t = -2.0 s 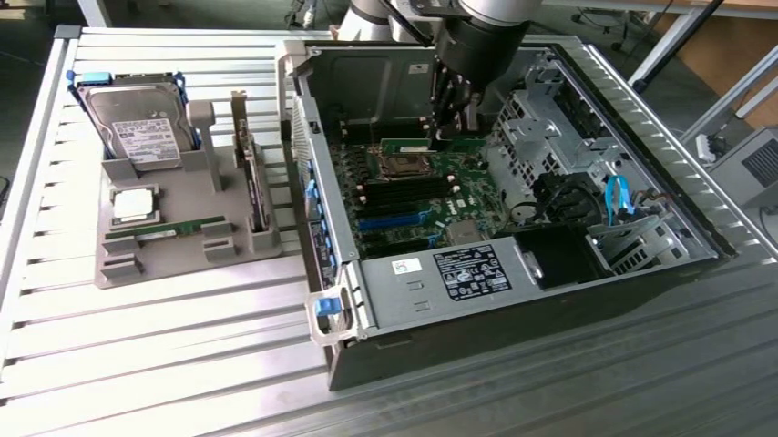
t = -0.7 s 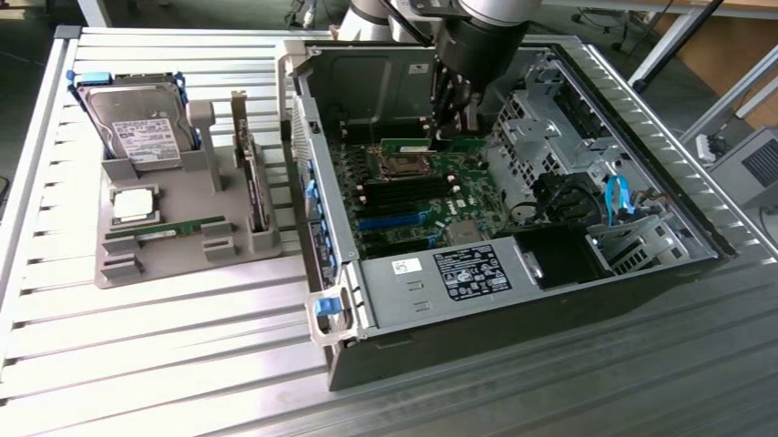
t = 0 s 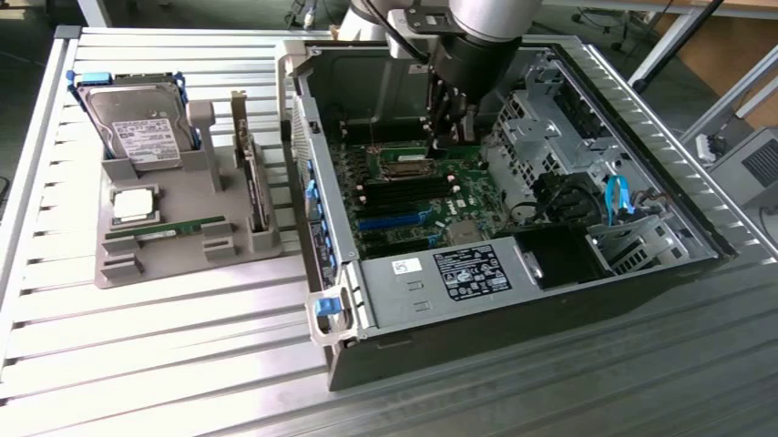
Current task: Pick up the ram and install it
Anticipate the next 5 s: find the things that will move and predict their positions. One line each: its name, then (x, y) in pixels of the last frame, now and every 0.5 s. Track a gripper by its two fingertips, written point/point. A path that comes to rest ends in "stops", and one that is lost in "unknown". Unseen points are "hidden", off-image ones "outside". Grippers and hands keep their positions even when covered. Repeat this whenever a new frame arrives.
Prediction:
green RAM stick: (430, 154) (433, 158) (434, 160) (434, 163) (432, 166) (430, 168) (428, 170) (425, 174) (423, 177) stops
black robot gripper: (436, 157)/(434, 149) (438, 160)/(436, 153) (439, 162)/(436, 155) (438, 165)/(435, 158) (436, 168)/(434, 161) (435, 170)/(432, 163) (433, 173)/(431, 165) (430, 176)/(428, 169) (428, 180)/(426, 173) stops

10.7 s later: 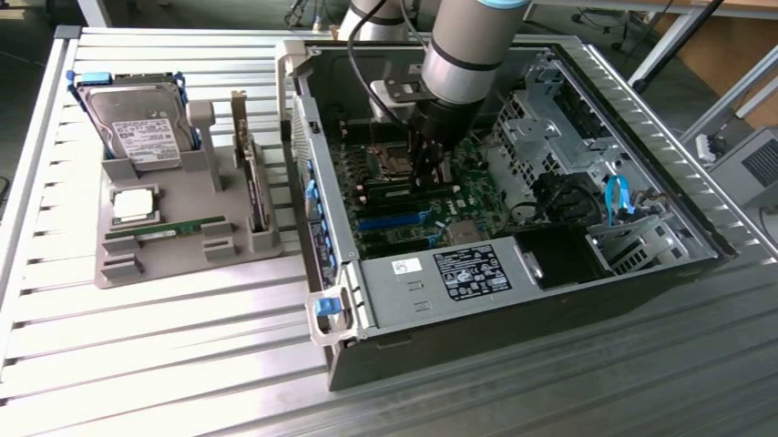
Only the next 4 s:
black robot gripper: (419, 192)/(417, 185) (419, 192)/(417, 185) (421, 190)/(418, 179) (426, 182)/(422, 169) (433, 169)/(429, 157) (455, 165)/(451, 153) (475, 163)/(470, 151) (472, 166)/(467, 154) (469, 169)/(464, 157)

